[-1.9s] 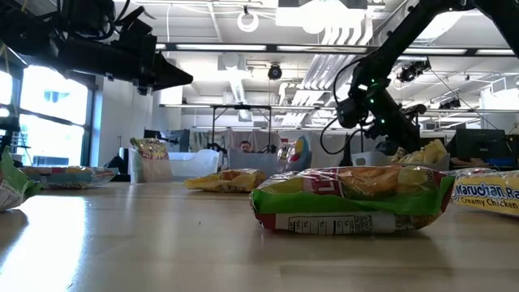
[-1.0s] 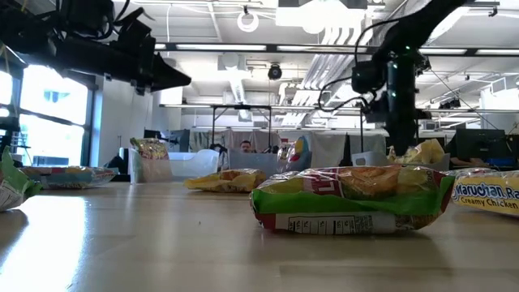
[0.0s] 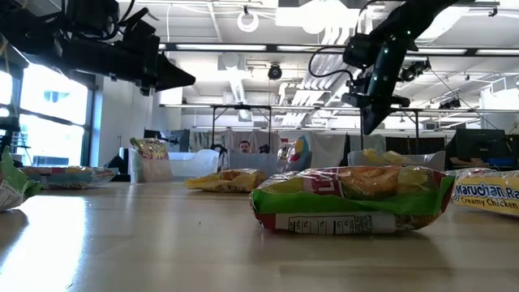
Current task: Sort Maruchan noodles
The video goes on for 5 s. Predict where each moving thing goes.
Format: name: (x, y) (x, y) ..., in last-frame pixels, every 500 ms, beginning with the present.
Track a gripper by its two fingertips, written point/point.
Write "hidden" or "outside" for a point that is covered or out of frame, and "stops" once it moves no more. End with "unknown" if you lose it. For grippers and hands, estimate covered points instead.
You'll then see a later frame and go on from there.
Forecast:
yellow Maruchan noodle packet: (391, 166) (391, 166) (414, 162) (423, 160) stops
translucent white plastic bin: (397, 168) (397, 168) (407, 166) stops
robot's left gripper: (195, 81)/(196, 80) (195, 81)/(196, 80) (195, 82)/(196, 80) (195, 82)/(196, 80) (195, 82)/(196, 81) (195, 83)/(196, 81) (195, 83)/(196, 81) (211, 116)/(211, 115) (235, 155)/(235, 155) (241, 162)/(241, 162) (240, 128)/(240, 128)
robot's right gripper: (364, 134)/(365, 134) (358, 154)/(369, 154) (393, 152)/(394, 152) (417, 148)/(417, 148) (421, 150)/(421, 150) (425, 155)/(429, 152) (403, 130)/(408, 126) (317, 136)/(317, 136) (308, 133)/(308, 133) stops

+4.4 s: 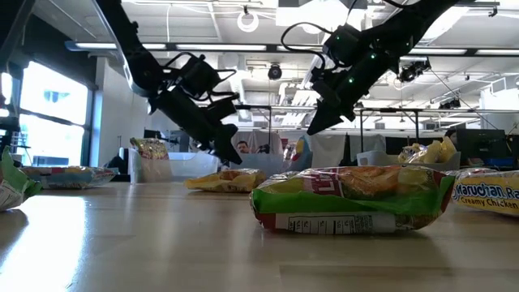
green Maruchan noodle packet: (298, 185) (298, 185) (298, 185) (298, 185) (298, 185) (298, 185) (297, 184) (297, 173) (297, 155) (292, 154) (278, 124)
robot's left gripper: (240, 162)/(240, 162) (243, 133)/(243, 133) (224, 113)/(224, 113) (221, 121)/(220, 119) (232, 151)/(231, 151) (260, 184)/(259, 192) (263, 194)/(263, 196) (265, 149)/(265, 149) (268, 128)/(268, 128) (264, 124)/(265, 122) (220, 94)/(220, 82)
robot's right gripper: (308, 133)/(308, 133) (309, 131)/(309, 131) (303, 129)/(303, 129) (306, 161)/(307, 162) (309, 177)/(309, 177) (309, 175)/(309, 175) (304, 167)/(305, 168) (297, 129)/(304, 129) (298, 142)/(303, 137) (297, 152)/(298, 151) (282, 123)/(283, 121)

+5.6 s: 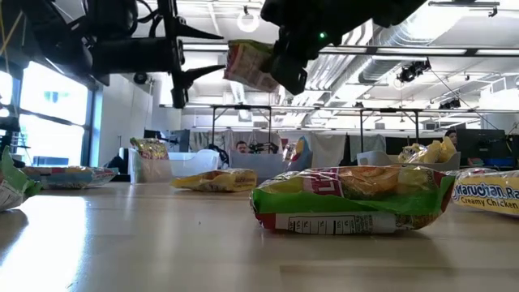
green Maruchan noodle packet: (254, 66) (249, 62) (244, 59) (239, 61) (228, 75) (193, 96) (168, 124) (166, 145) (165, 153) (162, 155) (159, 157)
robot's left gripper: (226, 65)/(224, 40) (226, 72)/(225, 46) (235, 67)/(235, 41) (235, 63)/(235, 56) (219, 80)/(219, 77) (189, 88)/(191, 87) (162, 114)/(164, 114) (164, 139)/(165, 139) (162, 145)/(163, 145) (159, 147)/(161, 148) (153, 144)/(156, 146)
robot's right gripper: (264, 67)/(265, 63) (257, 58)/(258, 55) (253, 58)/(255, 55) (251, 57)/(255, 50) (257, 79)/(265, 71) (253, 106)/(253, 106) (257, 113)/(257, 113) (257, 114)/(257, 114) (260, 119)/(260, 119) (261, 121)/(261, 121) (262, 122)/(262, 122)

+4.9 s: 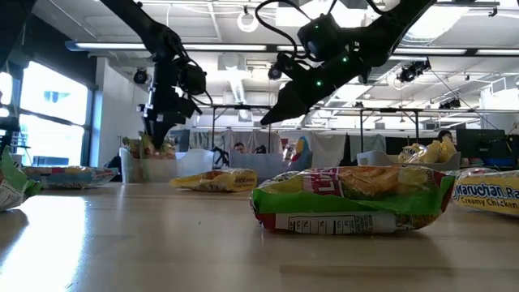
robot's left gripper: (153, 144)/(156, 147) (153, 144)/(156, 146) (149, 140)/(151, 143) (148, 132)/(151, 136) (170, 132)/(174, 132) (161, 137)/(162, 137) (193, 92)/(193, 92) (197, 92)/(197, 91) (201, 104)/(201, 104) (218, 104)/(218, 104) (223, 109)/(223, 109)
robot's right gripper: (262, 122)/(262, 122) (263, 124)/(263, 124) (264, 126)/(264, 126) (265, 127)/(265, 127) (265, 127)/(265, 127) (266, 128)/(266, 128) (260, 119)/(260, 119) (263, 113)/(263, 113) (276, 143)/(276, 144) (309, 164)/(308, 168) (461, 186)/(454, 191)

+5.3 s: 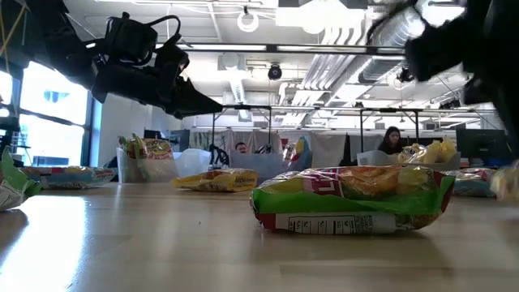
blue Maruchan noodle packet: (470, 182) (470, 182) (470, 182) (470, 182) (454, 180) (389, 179) (331, 177) (305, 175) (279, 173) stops
yellow creamy chicken noodle packet: (514, 185) (513, 191) (513, 191) (496, 193) (492, 195) stops
robot's left gripper: (223, 109)/(223, 109) (223, 109)/(223, 108) (224, 108)/(224, 108) (224, 105)/(224, 104) (224, 105)/(224, 105) (220, 113)/(220, 112) (238, 121)/(237, 114) (278, 156)/(280, 150) (277, 167)/(278, 158) (266, 174)/(265, 171) (267, 172)/(267, 172)
robot's right gripper: outside outside outside outside (431, 179)/(431, 179) (317, 168)/(317, 168) (321, 135)/(321, 135) (307, 177)/(307, 177) (295, 186)/(295, 186) (283, 171)/(283, 171) (313, 145)/(321, 150)

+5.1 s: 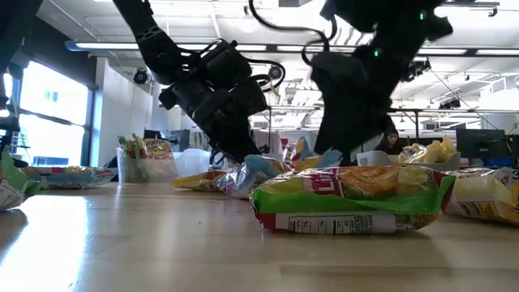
blue Maruchan noodle packet: (279, 175) (287, 173) (293, 171) (287, 164) (285, 168) (290, 180) (290, 180) (291, 180) (307, 173) (307, 173) (303, 169)
robot's left gripper: (267, 171)/(267, 171) (272, 168)/(272, 168) (280, 159)/(280, 159) (283, 126)/(283, 125) (230, 76)/(229, 74) (213, 95)/(213, 93) (206, 110)/(205, 107) (248, 154)/(248, 154) (254, 186)/(254, 186) stops
robot's right gripper: (317, 154)/(329, 162) (305, 154)/(320, 179) (293, 162)/(309, 188) (283, 149)/(285, 153) (276, 108)/(276, 108) (312, 139)/(324, 152) (313, 157)/(330, 183) (302, 157)/(318, 184) (302, 157)/(318, 185) (300, 156)/(320, 187) (284, 152)/(297, 178)

